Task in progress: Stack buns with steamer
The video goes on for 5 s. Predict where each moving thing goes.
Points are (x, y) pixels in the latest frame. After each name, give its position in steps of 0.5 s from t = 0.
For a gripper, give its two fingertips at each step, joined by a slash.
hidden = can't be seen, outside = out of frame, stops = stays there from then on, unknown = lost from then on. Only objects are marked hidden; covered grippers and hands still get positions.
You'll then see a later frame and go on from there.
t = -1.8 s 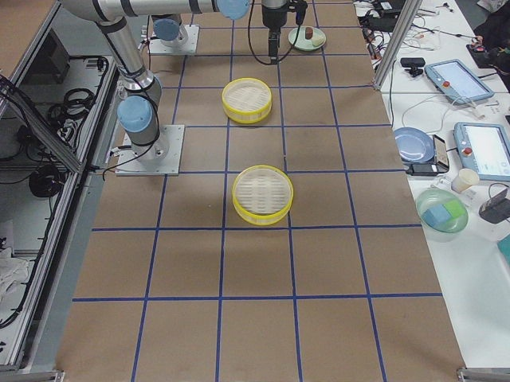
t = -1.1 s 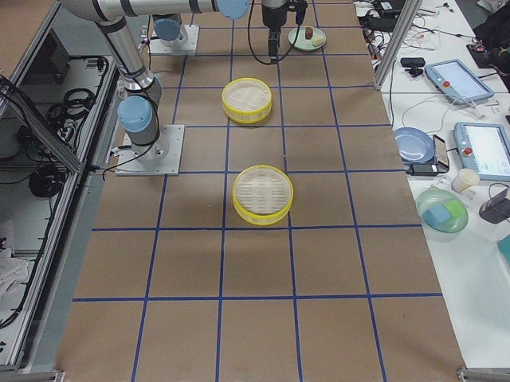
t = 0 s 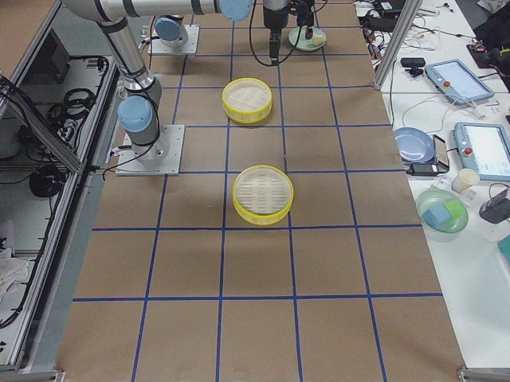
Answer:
yellow steamer tray: (262, 195) (262, 195) (262, 195) (262, 195) (262, 195) (262, 186) (262, 174) (261, 160) (258, 141) (256, 122) (254, 106)
white bun: (316, 39) (316, 39) (316, 39) (315, 37) (314, 34) (297, 46) (277, 61) (262, 72) hidden hidden hidden
robot's left gripper: (304, 22)/(308, 29) (307, 31)/(312, 37) (310, 35)/(313, 39) (312, 36)/(312, 36) (309, 29)/(310, 30) (296, 39)/(296, 39) (274, 55)/(275, 56) (252, 73)/(252, 73) (242, 79)/(243, 80) (247, 71)/(252, 78) (252, 64)/(259, 73)
robot's right gripper: (277, 50)/(275, 65) (279, 56)/(277, 71) (281, 106)/(283, 126) (277, 182)/(284, 204) (269, 209)/(274, 227) (269, 220)/(270, 222) (272, 213)/(272, 215) (271, 178)/(272, 180) (261, 149)/(262, 151) (256, 137)/(257, 138) (256, 125)/(256, 127)

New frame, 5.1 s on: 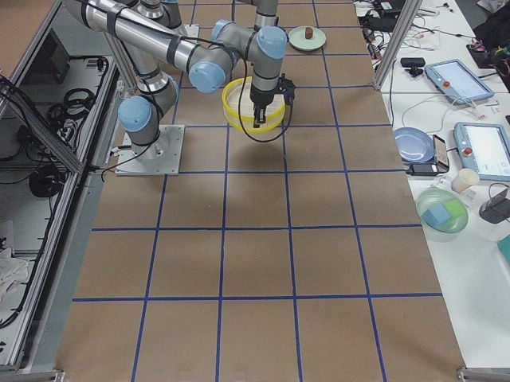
yellow steamer tray: (253, 105) (251, 94) (249, 90) stops
brown bun: (308, 33) (308, 33) (308, 33) (308, 33) (308, 33) (308, 33) (308, 33) (309, 32) (310, 29) (303, 32) (295, 37)
robot's left gripper: (254, 62)/(261, 71) (282, 33)/(287, 41) (290, 13)/(293, 25) (303, 17)/(304, 28) (308, 20)/(306, 32) (310, 22)/(307, 33) (309, 25)/(306, 35) (308, 30)/(307, 32) (310, 25)/(309, 27) (308, 26)/(308, 27) (294, 35)/(294, 35)
robot's right gripper: (255, 124)/(256, 126) (250, 112)/(250, 114) (249, 102)/(249, 103) (248, 103)/(249, 104) (250, 104)/(250, 106) (251, 106)/(251, 108) (251, 102)/(253, 110) (270, 71)/(273, 86) (283, 45)/(285, 61) (287, 40)/(287, 56) (287, 40)/(287, 56)

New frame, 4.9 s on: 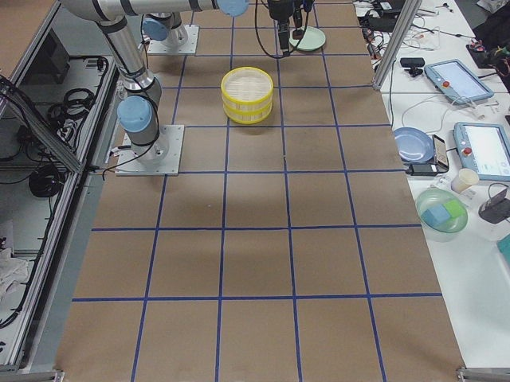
brown bun: (298, 34) (282, 52) (265, 71) (257, 80) stops
robot's left gripper: (297, 32)/(298, 33) (274, 52)/(275, 53) (253, 68)/(255, 70) (248, 66)/(255, 72) (264, 40)/(270, 48) outside/(284, 6) outside outside outside stops

